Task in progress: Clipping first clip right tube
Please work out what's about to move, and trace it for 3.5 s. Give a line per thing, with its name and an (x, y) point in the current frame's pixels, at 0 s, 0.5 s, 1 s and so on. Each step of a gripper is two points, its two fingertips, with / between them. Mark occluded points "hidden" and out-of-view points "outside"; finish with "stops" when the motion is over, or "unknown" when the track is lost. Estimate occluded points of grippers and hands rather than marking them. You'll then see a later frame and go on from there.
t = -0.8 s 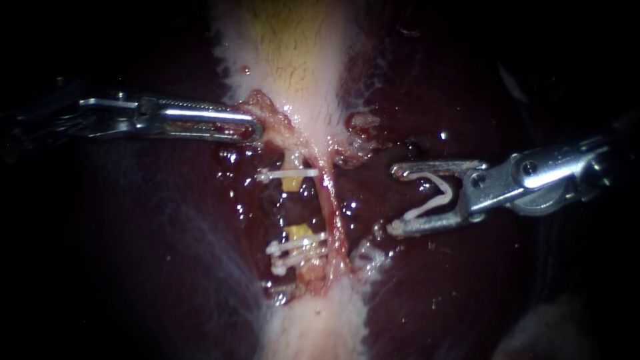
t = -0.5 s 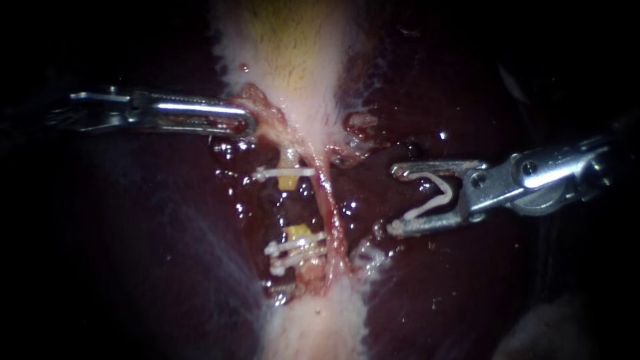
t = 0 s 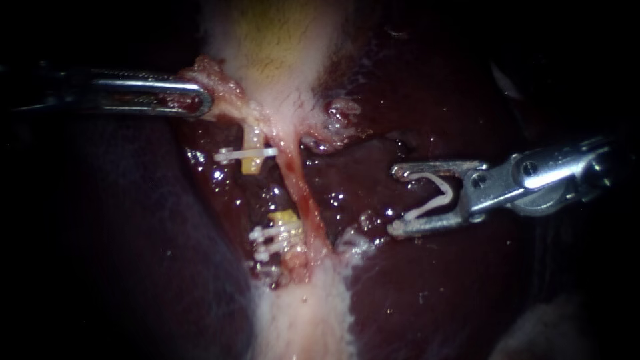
white surgical clip: (429, 197) (393, 203) (340, 223) (318, 236) (313, 259) (311, 273) (311, 279) (309, 268)
gallbladder with tubes: (274, 82) (277, 86) (277, 86) (277, 86) (276, 90) stops
right gripper: (393, 171)/(390, 229) (359, 177)/(352, 237) (315, 199)/(305, 255) (292, 213)/(282, 267) (279, 237)/(274, 293) (274, 251)/(273, 308) (271, 262)/(271, 312) (267, 264)/(266, 286)

